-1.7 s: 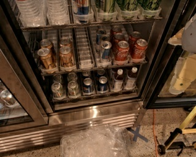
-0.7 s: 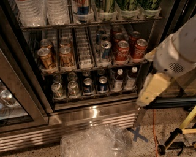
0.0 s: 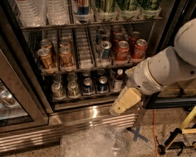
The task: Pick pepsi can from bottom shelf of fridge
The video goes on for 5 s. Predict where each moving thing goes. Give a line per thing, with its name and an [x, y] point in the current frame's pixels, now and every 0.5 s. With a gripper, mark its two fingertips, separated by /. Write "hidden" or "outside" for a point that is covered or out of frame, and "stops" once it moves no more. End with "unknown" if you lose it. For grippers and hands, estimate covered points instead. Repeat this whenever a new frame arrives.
robot gripper with yellow fingers: [112, 113]/[126, 72] [107, 114]/[122, 76] [97, 120]/[115, 86] [83, 128]/[108, 99] [70, 136]/[100, 113] [71, 132]/[101, 110] [71, 128]/[101, 109] [70, 124]/[100, 107] [68, 122]/[100, 107] [68, 120]/[100, 107] [70, 118]/[102, 107]

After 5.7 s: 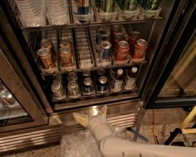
robot gripper with yellow fingers: [73, 114]/[106, 105] [77, 109]/[109, 102] [82, 103]/[113, 99] [85, 100]/[112, 96] [87, 97]/[111, 94] [90, 94]/[110, 91] [93, 92]/[112, 90] [94, 91]/[113, 90] [94, 88]/[111, 87] [96, 87]/[111, 86] [96, 87]/[111, 86]

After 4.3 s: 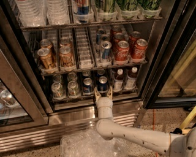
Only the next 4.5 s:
blue Pepsi can: [103, 84] [103, 84] [103, 84] [103, 84] [103, 84] [103, 83] [101, 81] [100, 79] [99, 84] [98, 88]
blue Pepsi can: [100, 76] [100, 76] [100, 76] [100, 76] [100, 76] [100, 76] hidden hidden hidden [103, 84]
robot gripper with yellow fingers: [96, 87]/[111, 86] [96, 87]/[111, 86] [95, 85]/[111, 84] [95, 84]/[110, 82] [96, 83]/[109, 82] [96, 82]/[109, 81] [95, 80]/[108, 78] [93, 79]/[107, 77] [92, 85]/[106, 82] [90, 91]/[105, 87]

